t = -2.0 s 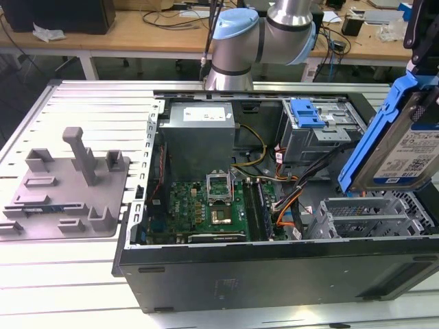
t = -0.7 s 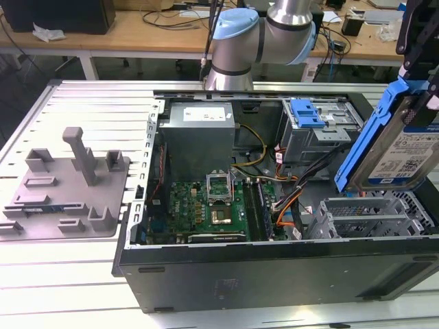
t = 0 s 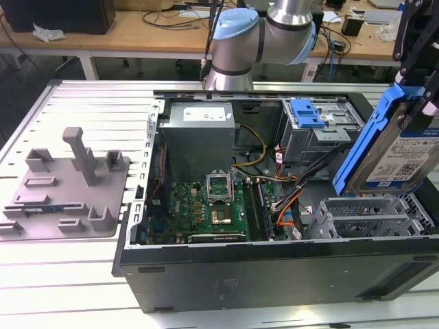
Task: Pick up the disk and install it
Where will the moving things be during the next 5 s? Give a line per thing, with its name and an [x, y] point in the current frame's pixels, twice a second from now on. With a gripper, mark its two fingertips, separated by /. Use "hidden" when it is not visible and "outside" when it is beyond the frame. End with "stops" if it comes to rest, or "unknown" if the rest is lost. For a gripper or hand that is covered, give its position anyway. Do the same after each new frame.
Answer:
hard disk in blue caddy: [406, 141] [405, 143] [404, 145] [403, 147] [401, 149] [401, 151] [399, 156] [398, 156] [397, 157] stops
gripper: [396, 113]/[410, 129] [395, 115]/[409, 131] [394, 117]/[408, 134] [392, 119]/[405, 136] [390, 121]/[403, 138] [391, 123]/[404, 140] [388, 128]/[400, 145] [388, 129]/[400, 146] [387, 130]/[399, 147] [386, 131]/[398, 149] [385, 133]/[397, 150]

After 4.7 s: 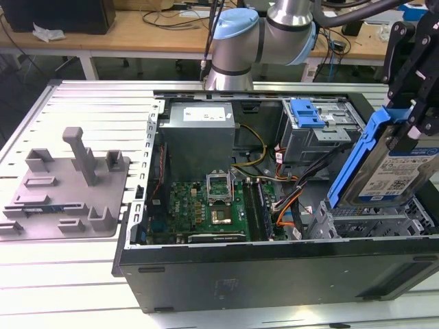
hard disk in blue caddy: [396, 159] [395, 160] [394, 162] [394, 163] [393, 165] [391, 166] [390, 168] [388, 170] [387, 172] [385, 175] [383, 177]
gripper: [386, 132]/[398, 149] [385, 134]/[397, 151] [385, 135]/[396, 152] [385, 136]/[396, 153] [384, 138]/[394, 155] [382, 140]/[393, 157] [381, 141]/[392, 159] [380, 144]/[390, 161] [377, 147]/[387, 165] [376, 150]/[386, 167] [374, 153]/[384, 170]

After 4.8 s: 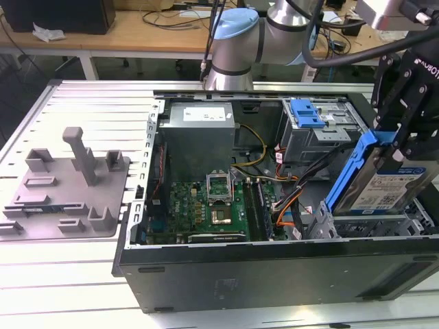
hard disk in blue caddy: [384, 176] [382, 178] [381, 180] [372, 195] [363, 210] [354, 225] stops
gripper: [375, 152]/[384, 169] [373, 155]/[382, 172] [371, 158]/[380, 175] [369, 160]/[378, 177] [368, 162]/[377, 179] [366, 158]/[380, 183] [366, 158]/[380, 183] [366, 158]/[380, 183] [366, 158]/[380, 184] [365, 157]/[379, 181] [363, 154]/[378, 175]

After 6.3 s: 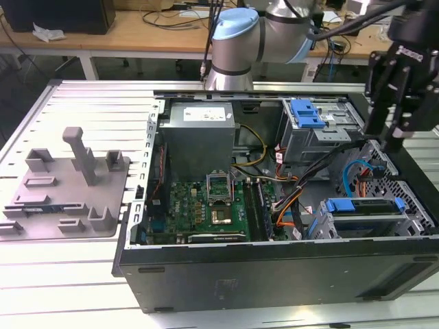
gripper: [378, 135]/[394, 152] [393, 140]/[411, 155] [394, 141]/[412, 156] [393, 143]/[408, 157] [393, 144]/[408, 158] [392, 143]/[407, 155] [389, 145]/[401, 157] [383, 144]/[395, 154] [378, 140]/[389, 149] [378, 144]/[387, 151] [380, 150]/[388, 158]

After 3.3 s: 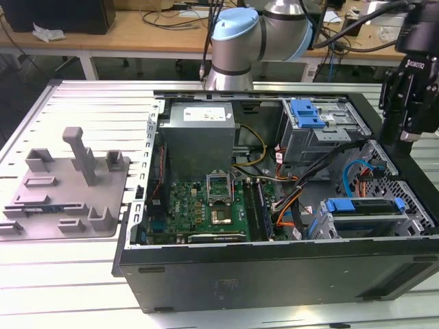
gripper: [385, 145]/[397, 157] [380, 141]/[391, 151] [377, 142]/[387, 150] [380, 147]/[389, 155] [379, 151]/[388, 159] [378, 154]/[385, 162] [377, 157]/[383, 165] [377, 161]/[384, 169] [376, 160]/[384, 167] [376, 162]/[380, 166] [376, 162]/[380, 166]

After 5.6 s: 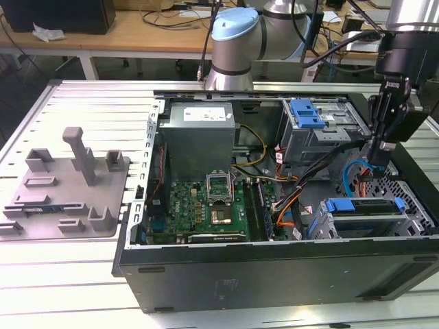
gripper: [376, 163]/[380, 166] [377, 164]/[378, 165] [377, 164]/[378, 166] [378, 164]/[380, 166] [382, 164]/[384, 165] [385, 164]/[387, 166] [385, 166]/[387, 169] [388, 168]/[389, 171] [389, 171]/[391, 174] [386, 173]/[387, 175] [382, 175]/[383, 177]

